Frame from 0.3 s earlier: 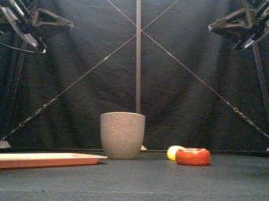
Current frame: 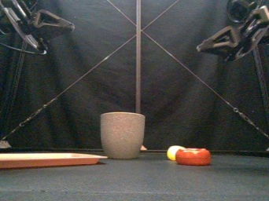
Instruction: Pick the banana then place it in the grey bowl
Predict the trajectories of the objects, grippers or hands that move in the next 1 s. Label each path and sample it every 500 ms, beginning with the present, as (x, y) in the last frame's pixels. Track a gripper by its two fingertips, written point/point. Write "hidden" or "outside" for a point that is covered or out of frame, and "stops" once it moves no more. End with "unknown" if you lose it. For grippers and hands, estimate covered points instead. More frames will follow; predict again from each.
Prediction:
left gripper: (74, 26)/(73, 30) (80, 39)/(79, 42) (80, 48)/(79, 50)
right gripper: (198, 48)/(199, 50) (183, 88)/(185, 91) (180, 115)/(182, 118)

